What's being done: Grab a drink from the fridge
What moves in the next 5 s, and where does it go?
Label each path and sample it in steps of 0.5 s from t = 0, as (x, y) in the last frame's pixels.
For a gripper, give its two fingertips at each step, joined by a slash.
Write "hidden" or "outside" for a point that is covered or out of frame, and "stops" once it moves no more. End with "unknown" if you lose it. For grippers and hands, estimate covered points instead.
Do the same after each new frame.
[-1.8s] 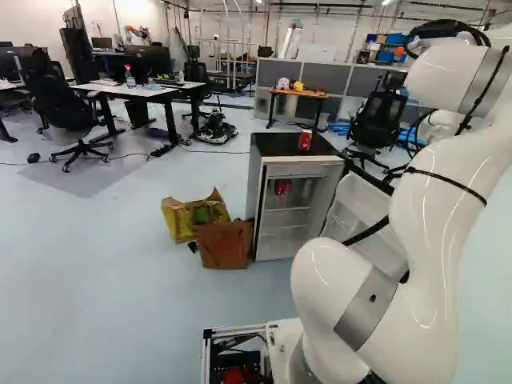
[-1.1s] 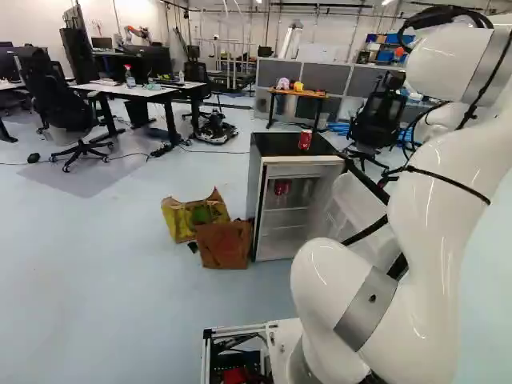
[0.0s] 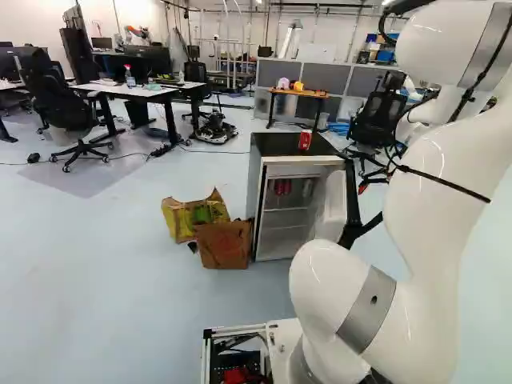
black mini fridge door: (334, 234) (322, 233) (313, 231) (310, 230) (307, 228) (305, 226) (304, 225) (303, 223) (302, 221) (302, 218) (301, 217)
robot's right gripper: (359, 195)/(388, 221) (349, 196)/(379, 221) (340, 198)/(372, 222) (332, 200)/(365, 221) (323, 201)/(359, 219) (315, 202)/(351, 214) (307, 199)/(342, 207) (299, 196)/(332, 199) (291, 193)/(323, 193) (286, 190)/(317, 189) (283, 186)/(313, 185)

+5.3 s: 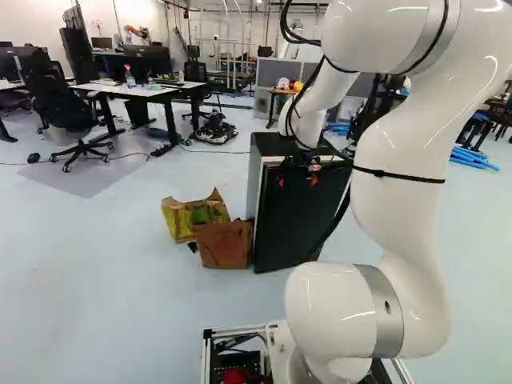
robot's right gripper: (281, 184)/(310, 183) (279, 180)/(308, 179) (279, 179)/(307, 179) (278, 176)/(307, 176) (278, 178)/(307, 179) (278, 180)/(307, 182) (277, 175)/(306, 177) (278, 180)/(308, 181) (280, 178)/(310, 179) (282, 168)/(313, 170) (286, 155)/(317, 157)

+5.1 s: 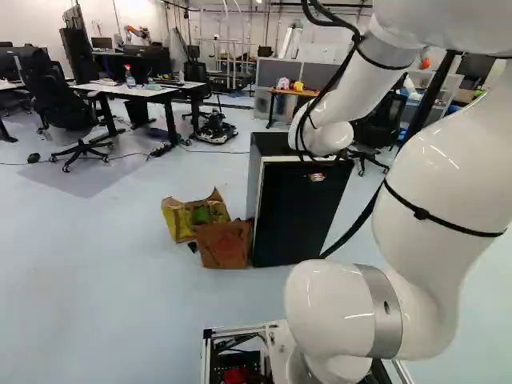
robot's right gripper: (287, 152)/(317, 154) (287, 141)/(317, 143) (287, 139)/(317, 141) (287, 140)/(317, 143) (290, 138)/(319, 141) (293, 136)/(321, 139) stops

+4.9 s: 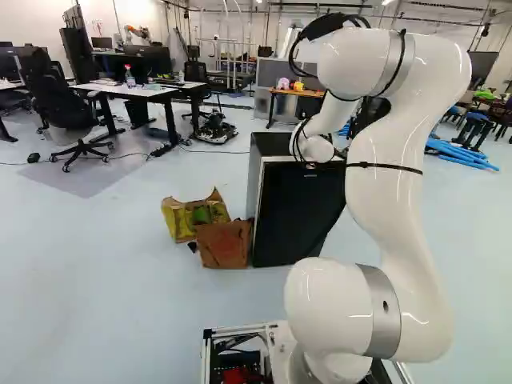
robot's right gripper: (293, 134)/(319, 137) (294, 134)/(319, 137) (294, 134)/(319, 137) (299, 134)/(313, 136) (301, 133)/(311, 134) (302, 126)/(313, 127) (302, 126)/(312, 127) (299, 127)/(309, 128) (293, 129)/(304, 131) (286, 136)/(297, 137) (278, 149)/(291, 149)

